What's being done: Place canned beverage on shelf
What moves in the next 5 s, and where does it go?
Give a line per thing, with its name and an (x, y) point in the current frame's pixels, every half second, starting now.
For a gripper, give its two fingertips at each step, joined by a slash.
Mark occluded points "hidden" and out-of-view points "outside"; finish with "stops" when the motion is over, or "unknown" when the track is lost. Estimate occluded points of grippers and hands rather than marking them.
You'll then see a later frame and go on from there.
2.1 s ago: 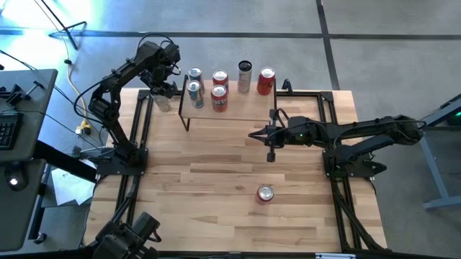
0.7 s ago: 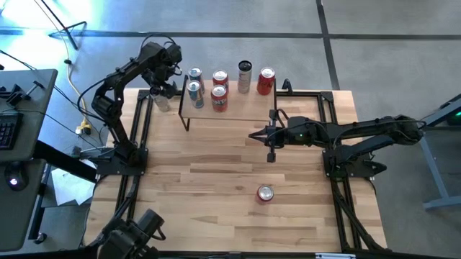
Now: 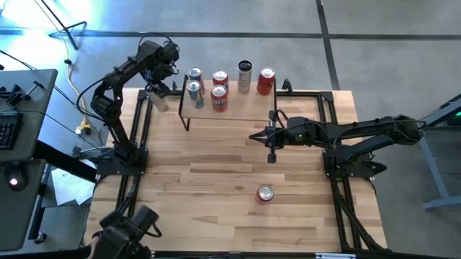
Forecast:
slim silver can with black top: (158, 98) (158, 98) (159, 98) (159, 99) (159, 99) (159, 99) (159, 99) (159, 99) (158, 98) (159, 100) (155, 108)
robot's left gripper: (147, 83)/(155, 93) (148, 82)/(155, 92) (153, 81)/(161, 91) (152, 82)/(162, 91) (156, 84)/(166, 93) (152, 81)/(164, 92) (151, 81)/(163, 92) (150, 83)/(161, 94) (148, 83)/(160, 95) (157, 88)/(165, 96) (157, 89)/(161, 93)

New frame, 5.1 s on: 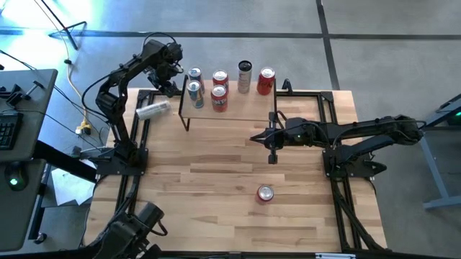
slim silver can with black top: (153, 110) (171, 120) (179, 125) (179, 125) (180, 125) (180, 125) (179, 126) (176, 130) (175, 137) (180, 155) (187, 161)
robot's left gripper: (157, 89)/(161, 93) (162, 90)/(162, 90) (164, 106)/(164, 106) (164, 131)/(166, 132) (165, 132)/(174, 138) (170, 130)/(180, 136) (173, 131)/(182, 137) (167, 137)/(174, 142) (161, 148)/(167, 153) (169, 148)/(170, 150) (170, 162)/(170, 162)
robot's right gripper: (250, 139)/(250, 139) (251, 139)/(251, 139) (251, 139)/(251, 139) (250, 143)/(250, 143) (250, 143)/(250, 143) (250, 143)/(250, 143) (250, 143)/(250, 143) (250, 143)/(250, 143) (250, 143)/(250, 143) (250, 144)/(250, 144) (241, 155)/(241, 155)

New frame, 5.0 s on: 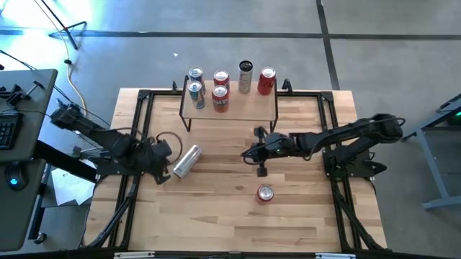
slim silver can with black top: (187, 161) (194, 166) (202, 172) (206, 176) hidden hidden hidden hidden (226, 145) (247, 104) (244, 97)
robot's left gripper: (170, 162)/(170, 162) (170, 180)/(170, 180) (174, 184)/(174, 184) (177, 186)/(177, 186) (179, 184)/(179, 184) (180, 185)/(180, 185) (181, 183)/(181, 183) (180, 184)/(180, 184) (180, 187)/(180, 187) (184, 186)/(184, 186) (185, 186)/(185, 186)
robot's right gripper: (241, 155)/(241, 155) (230, 160)/(230, 160) (218, 174)/(216, 169) (211, 182)/(208, 170) (208, 192)/(201, 180) (207, 192)/(201, 180) (205, 190)/(200, 179) (203, 178)/(200, 166) (220, 153)/(221, 139) (247, 102)/(251, 91) (242, 99)/(245, 89)

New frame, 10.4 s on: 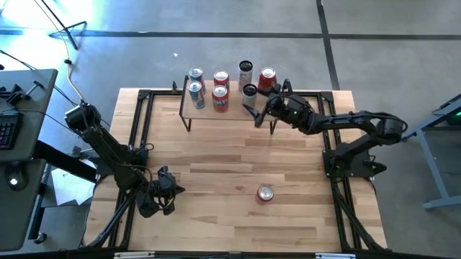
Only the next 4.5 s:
robot's right gripper: (243, 104)/(252, 89) (247, 107)/(255, 91) (247, 113)/(255, 98) (256, 104)/(264, 96) (250, 115)/(251, 114) (254, 99)/(254, 99) (251, 105)/(251, 105) (255, 99)/(255, 99) (257, 91)/(257, 91) (247, 105)/(247, 105)

